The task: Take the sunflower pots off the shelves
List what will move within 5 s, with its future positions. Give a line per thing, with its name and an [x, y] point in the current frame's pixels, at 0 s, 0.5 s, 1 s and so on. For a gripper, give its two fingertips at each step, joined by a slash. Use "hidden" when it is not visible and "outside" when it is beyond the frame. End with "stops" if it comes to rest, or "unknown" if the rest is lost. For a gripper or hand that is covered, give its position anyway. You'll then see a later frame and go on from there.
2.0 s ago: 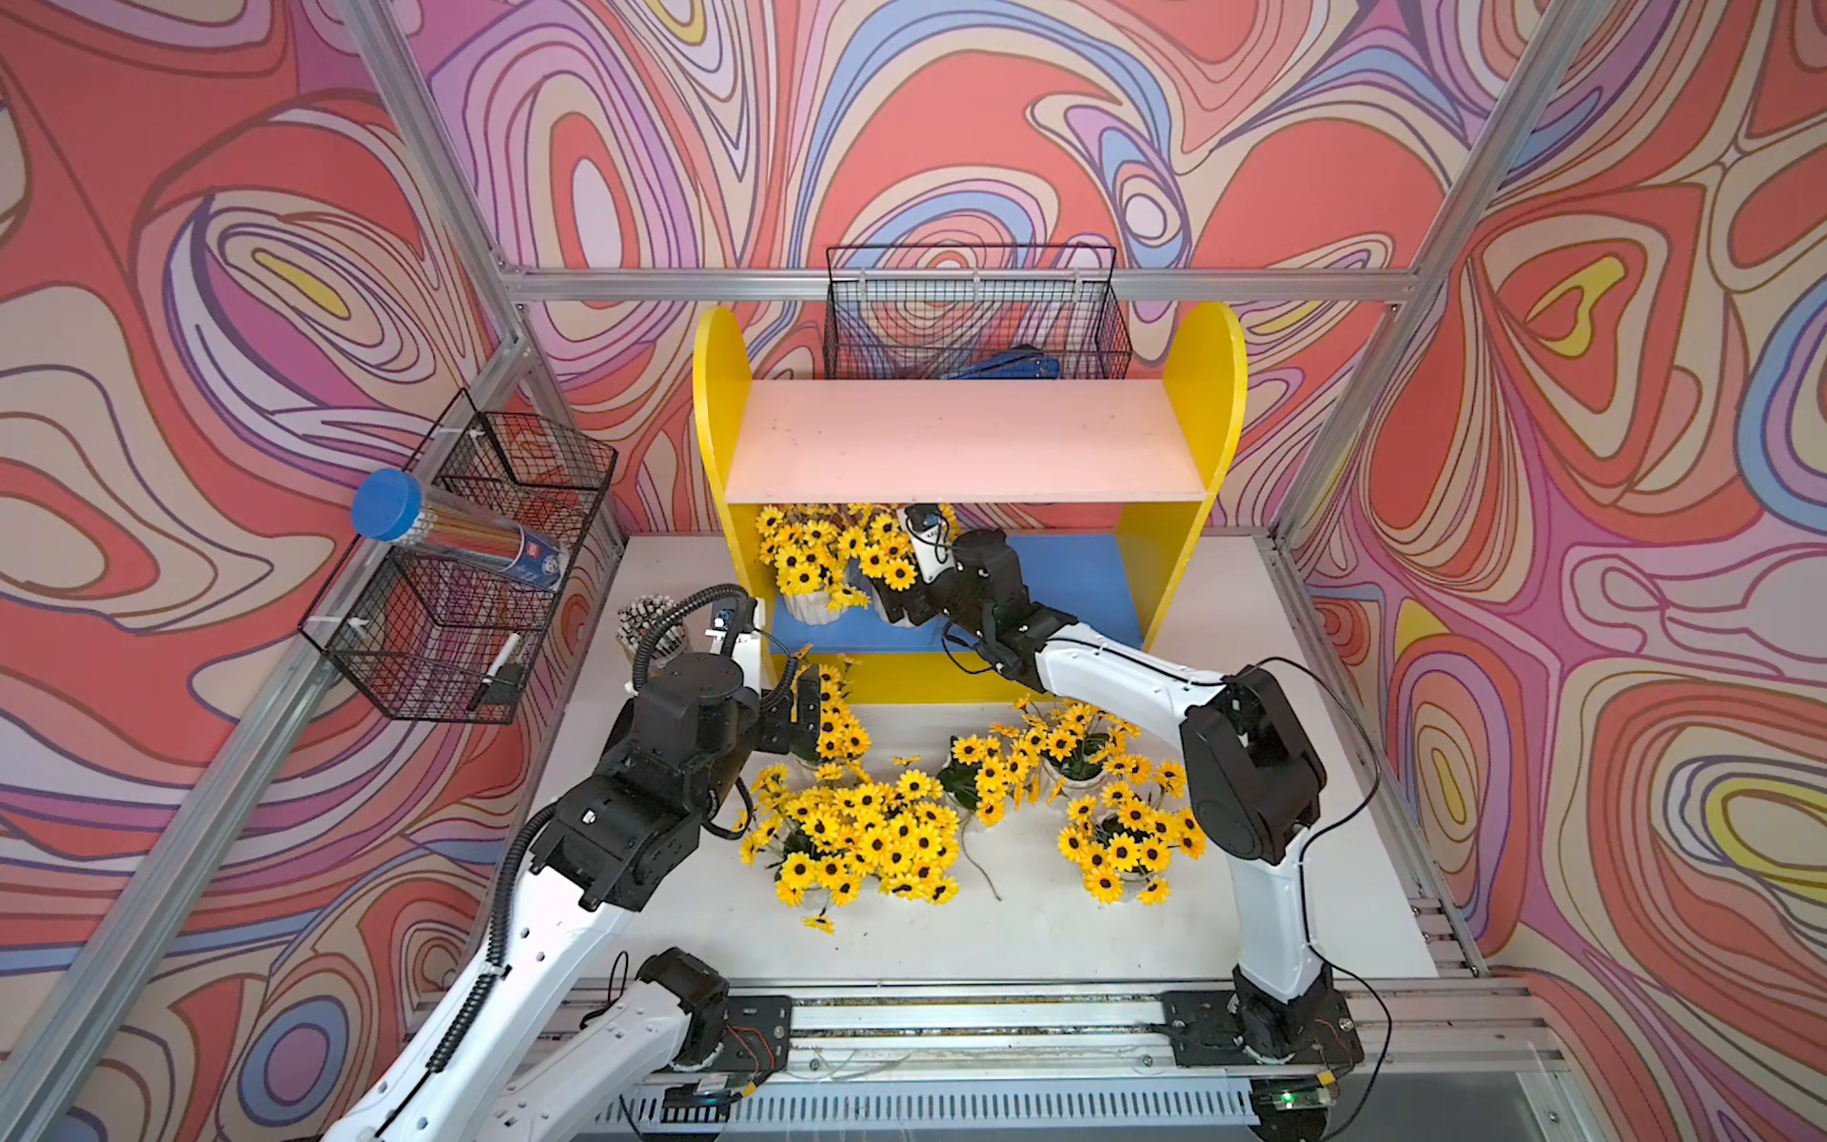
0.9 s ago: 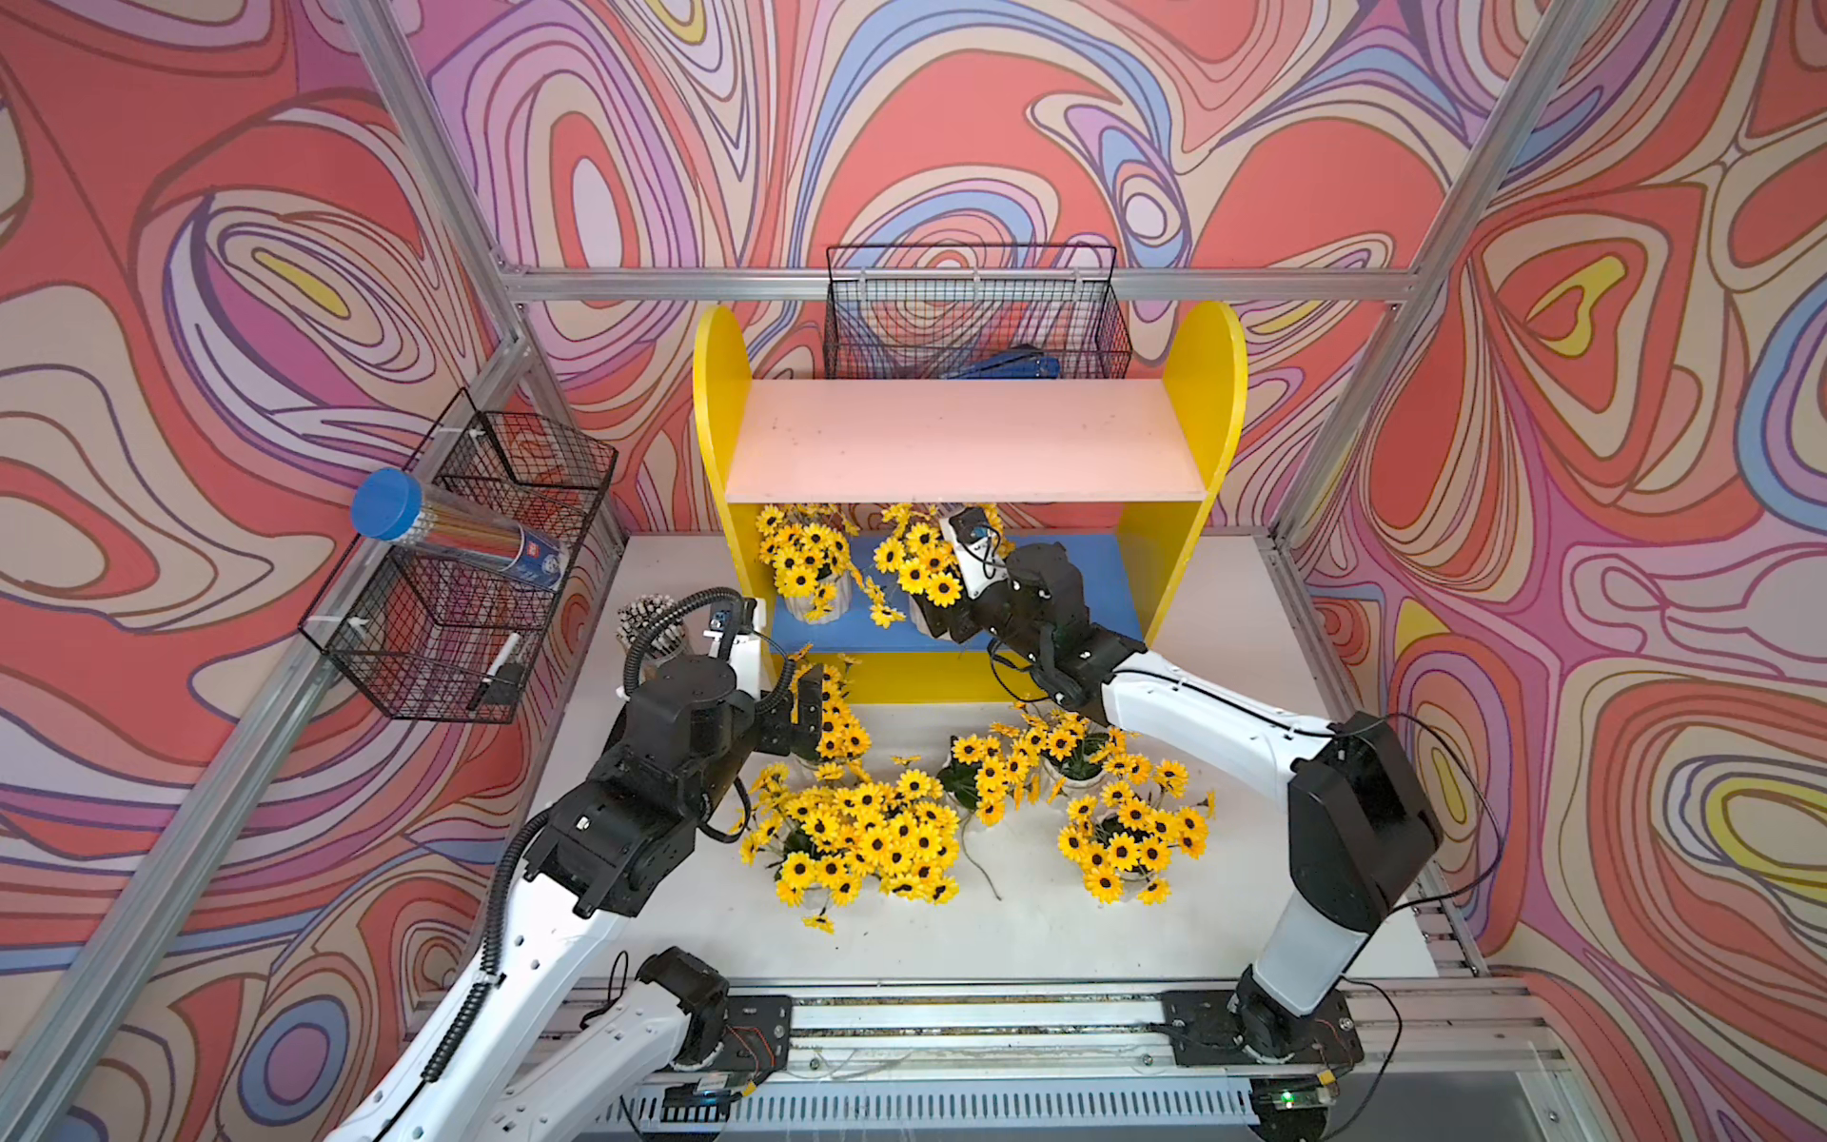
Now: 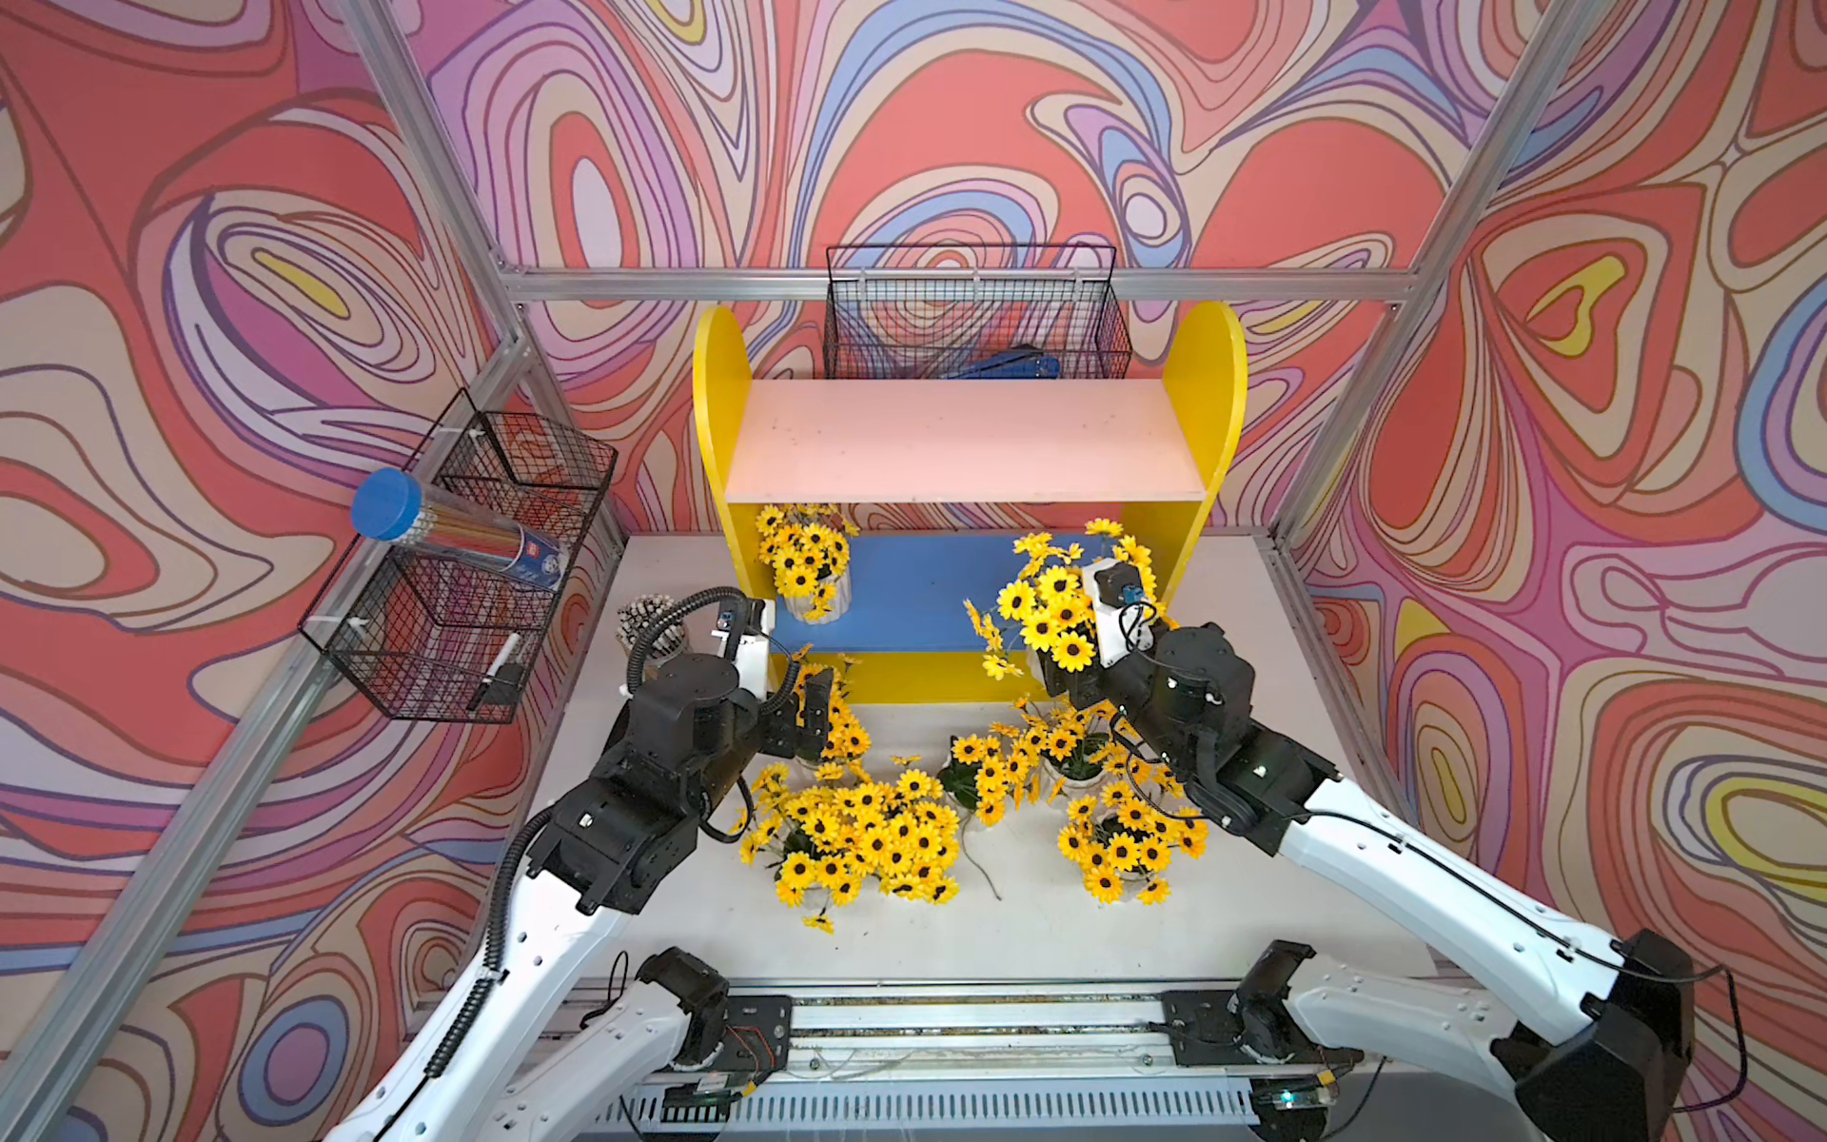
sunflower pot: [1068, 614] [1142, 634] [1199, 642] [1228, 673] [1232, 703] [1222, 720] [1224, 727] [1228, 732] [1230, 734] [1223, 734] [1213, 736]
robot's left gripper: [743, 656]/[830, 673] [750, 657]/[837, 675] [755, 658]/[841, 675] [762, 660]/[846, 678] [766, 661]/[850, 680] [768, 662]/[851, 681] [774, 664]/[856, 683] stops
robot's right gripper: [1031, 623]/[1096, 595] [1099, 640]/[1172, 624] [1161, 639]/[1241, 643] [1195, 665]/[1267, 687] [1197, 691]/[1261, 723] [1182, 703]/[1243, 736] [1195, 715]/[1252, 754] [1199, 720]/[1254, 762] [1203, 724]/[1257, 767] [1194, 725]/[1248, 765] [1174, 729]/[1238, 771]

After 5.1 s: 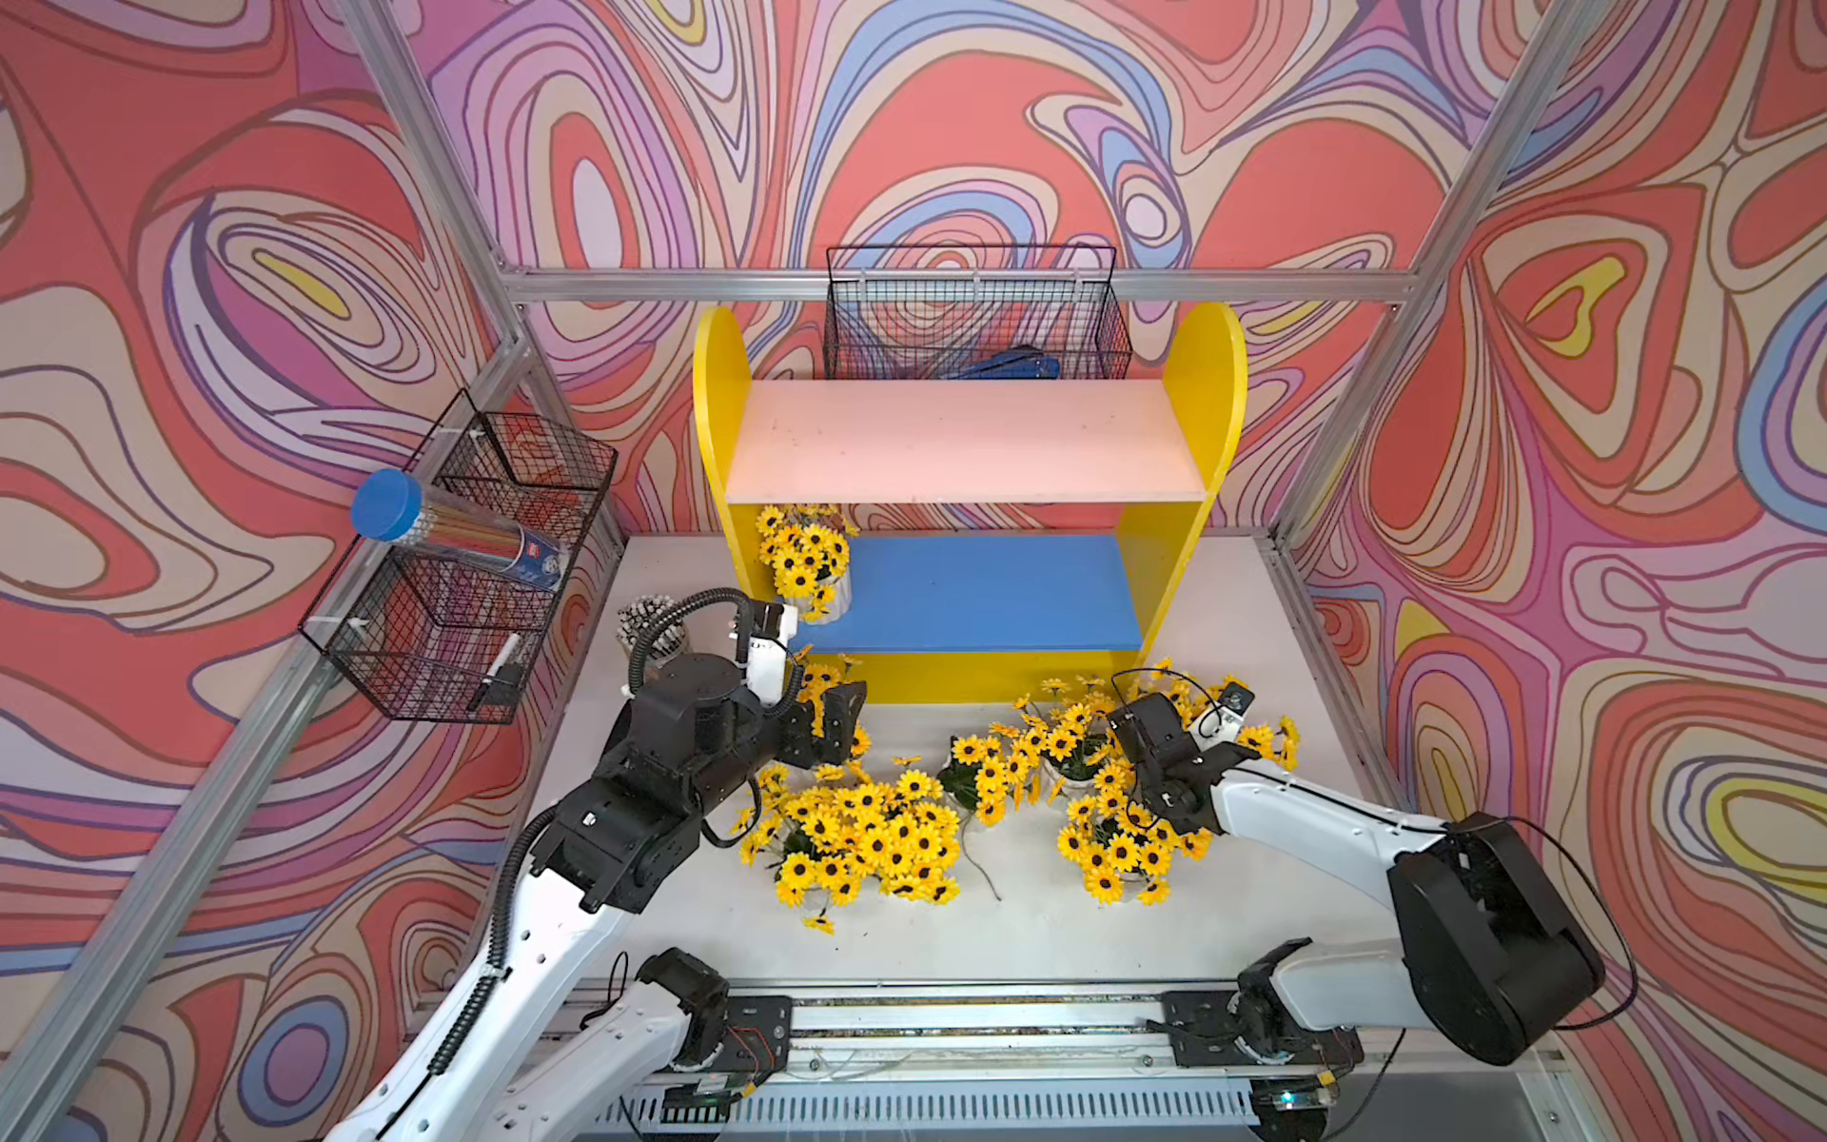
robot's left gripper: [785, 666]/[864, 687] [784, 667]/[864, 687] [784, 666]/[863, 687] [775, 664]/[857, 683] [728, 660]/[815, 665] [729, 654]/[816, 659] stops
robot's right gripper: [1168, 732]/[1234, 775] [1198, 707]/[1268, 755] [1224, 666]/[1304, 712] [1164, 610]/[1238, 634] [926, 625]/[991, 607] [858, 632]/[915, 601] [804, 615]/[856, 580] [789, 601]/[838, 561] [793, 599]/[840, 551] [776, 584]/[823, 536] [772, 579]/[815, 537]

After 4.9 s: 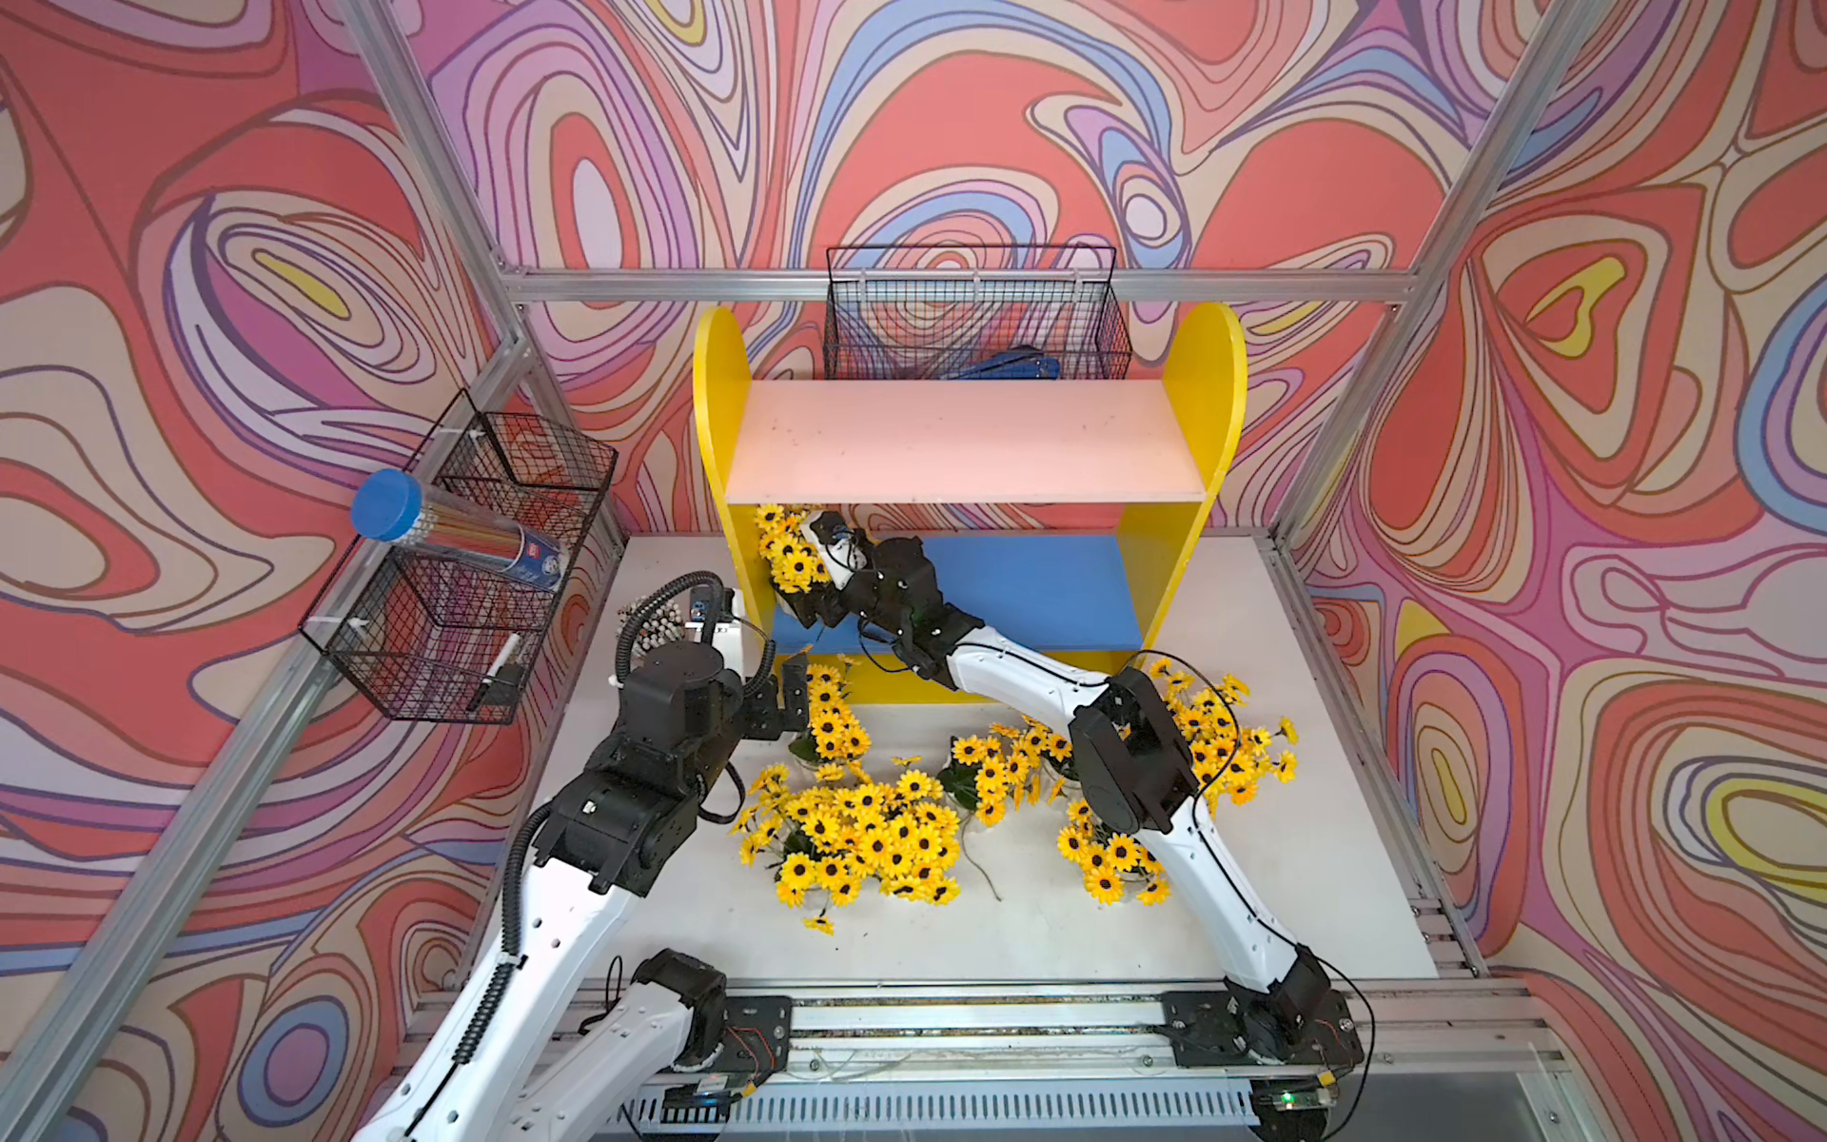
sunflower pot: [796, 560] [811, 568] [832, 571] [859, 571] [885, 571] [938, 599] [1012, 699] [1005, 801] [985, 832] [969, 843] [959, 837]
robot's right gripper: [771, 579]/[815, 537] [785, 587]/[830, 546] [805, 590]/[851, 550] [828, 580]/[878, 540] [858, 580]/[910, 539] [892, 630]/[947, 579] [972, 738]/[1018, 677] [982, 842]/[1020, 786] [974, 882]/[1013, 830] [971, 874]/[1016, 827] [958, 861]/[1006, 819]

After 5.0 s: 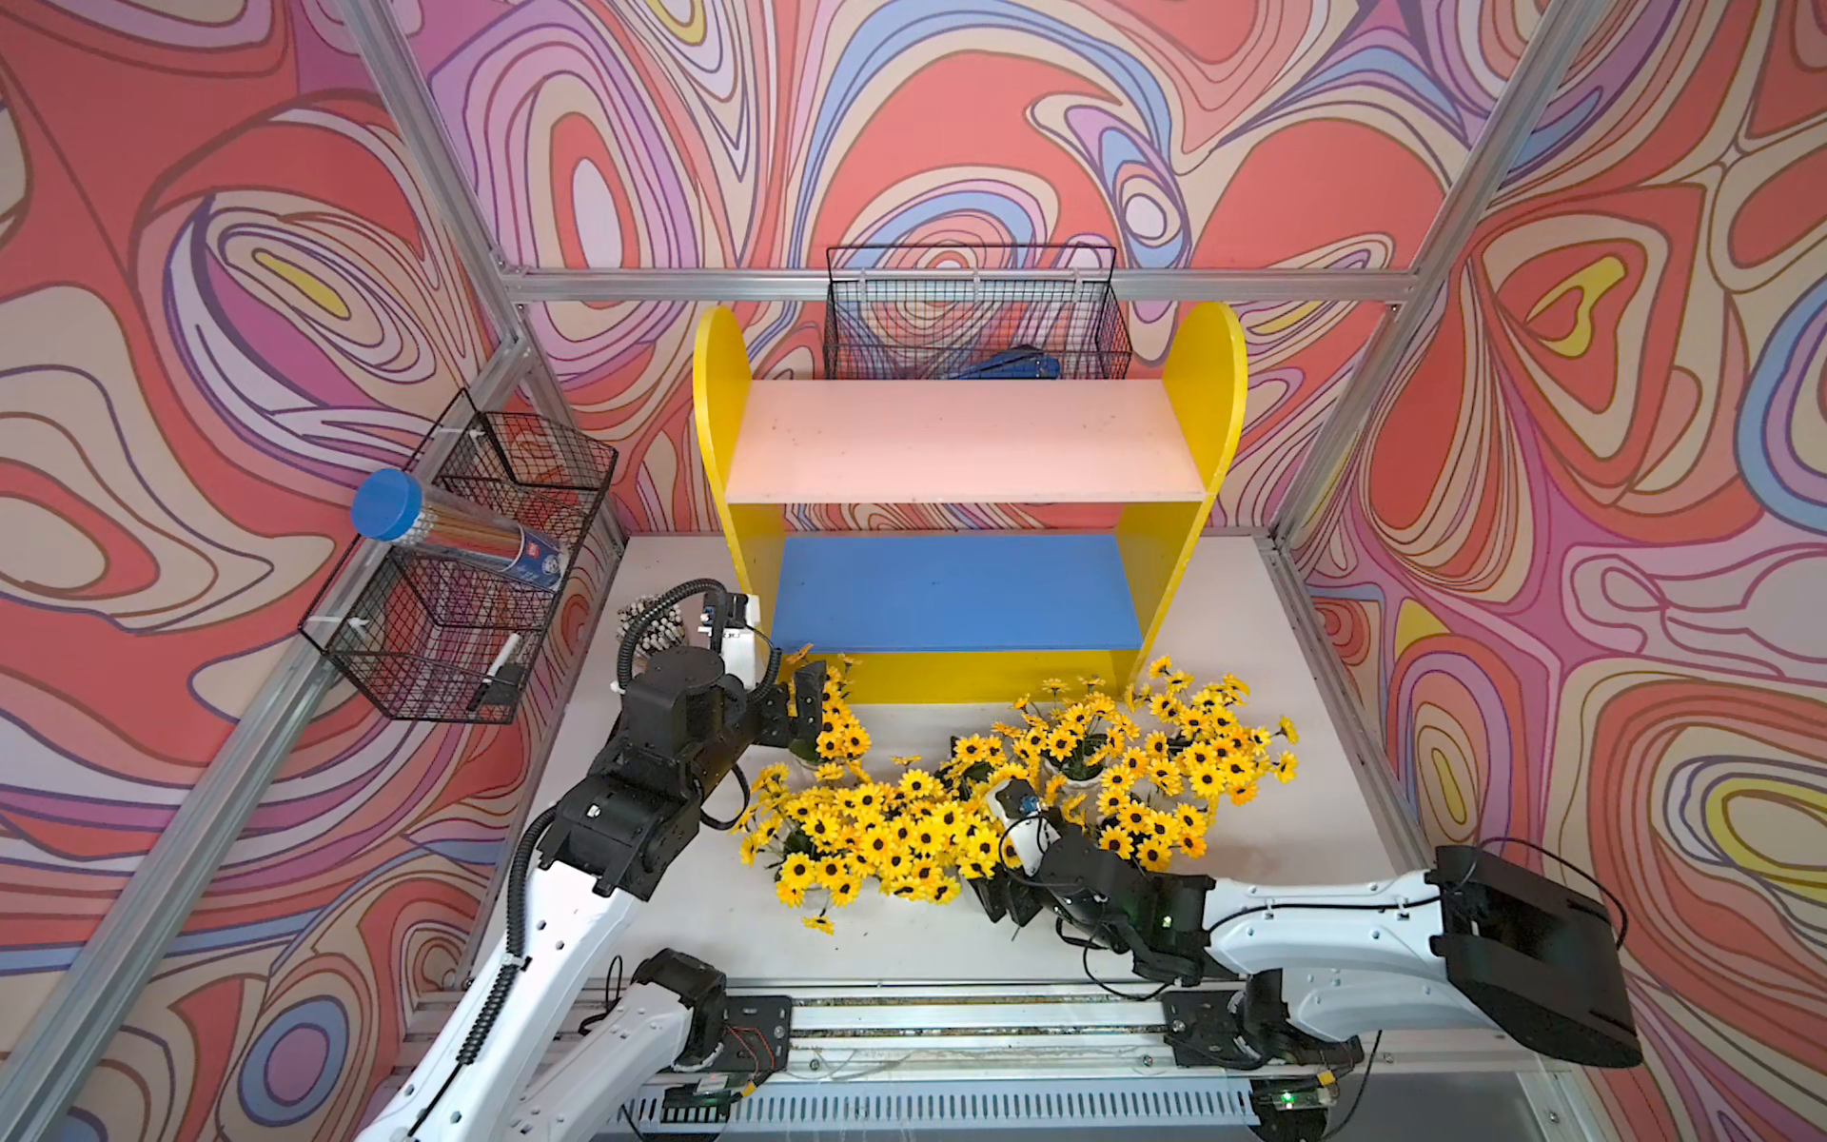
sunflower pot: [1136, 831] [1133, 834] [1133, 837] [1133, 837] [1133, 837] [1133, 832] [1132, 833] [1125, 830] [1125, 822] [1105, 798] [1082, 787]
sunflower pot: [985, 774] [985, 774] [985, 774] [985, 774] [985, 767] [980, 742] stops
robot's right gripper: [958, 861]/[1006, 819] [956, 879]/[1013, 830] [987, 888]/[1039, 837] [1015, 969]/[1017, 966] [1000, 919]/[1002, 917] [992, 849]/[995, 847] [1038, 925]/[1041, 924] [1168, 902]/[1173, 903] [1155, 890]/[1159, 892] [1160, 858]/[1164, 859] [1101, 827]/[1105, 827]

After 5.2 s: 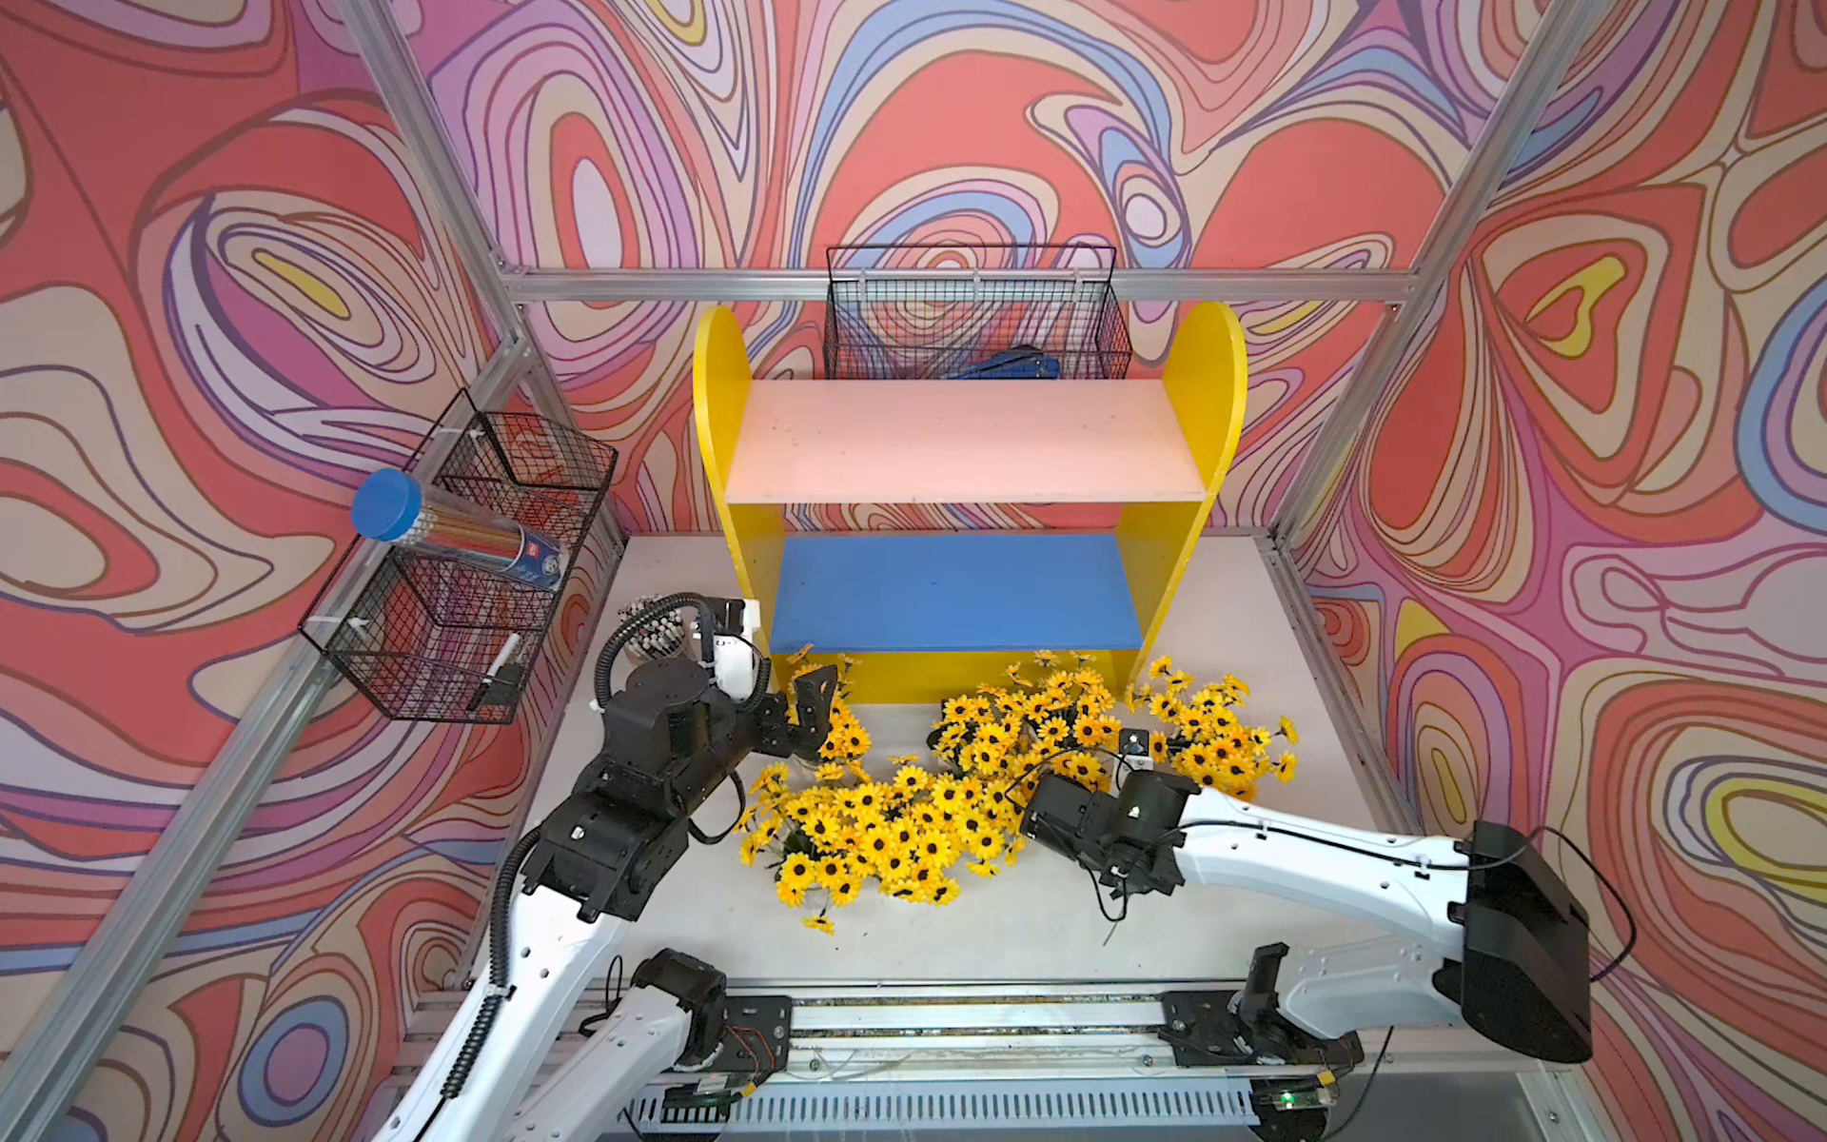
sunflower pot: [1207, 739] [1207, 739] [1207, 739] [1207, 739] [1202, 738] [1192, 733] [1170, 718] [1118, 704] [1090, 702] [1062, 702] [1052, 701]
sunflower pot: [1065, 714] [1062, 714] [1062, 714] [1062, 714] [1062, 714] [1062, 714] [1060, 714] [1044, 714] [1029, 716] [1009, 721] [1002, 722]
robot's right gripper: [1130, 830]/[1134, 830] [1220, 779]/[1224, 780] [1168, 792]/[1172, 793] [1190, 815]/[1194, 816] [1230, 822]/[1234, 823] [1265, 789]/[1268, 791] [1216, 745]/[1219, 746] [1159, 713]/[1162, 714] [1133, 718]/[1135, 719] [1117, 730]/[1120, 730] [1085, 737]/[1089, 737]

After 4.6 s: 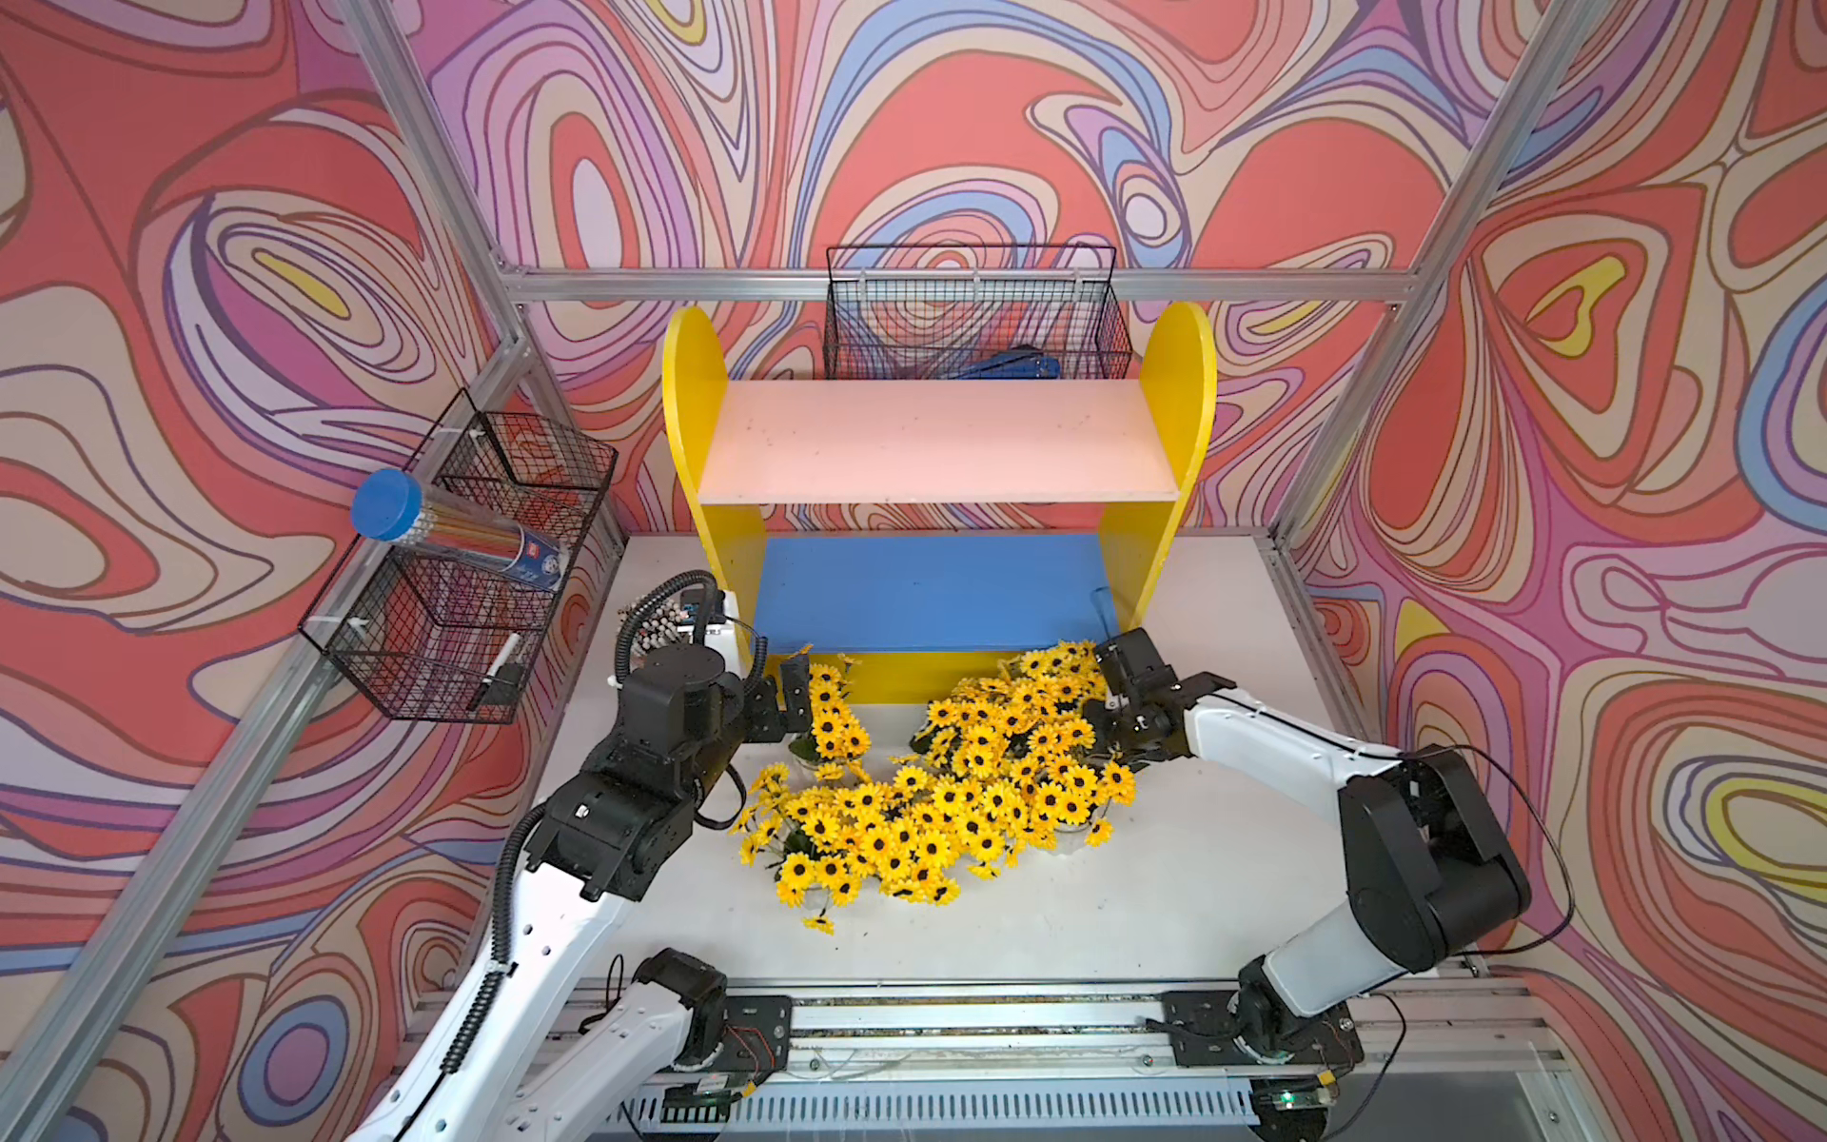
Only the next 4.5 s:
robot's left gripper: [720, 662]/[806, 660] [718, 656]/[806, 654] [685, 656]/[778, 648] [623, 672]/[724, 654] [661, 691]/[749, 680] [664, 718]/[740, 701] [659, 689]/[736, 672] [681, 721]/[755, 711] [688, 685]/[760, 677] [690, 691]/[762, 684]
robot's right gripper: [1095, 740]/[1098, 741] [1094, 743]/[1097, 743] [1173, 734]/[1191, 737] [1168, 656]/[1254, 669] [1162, 625]/[1246, 630] [1157, 659]/[1232, 660] [1150, 668]/[1222, 674] [1163, 655]/[1234, 665] stops

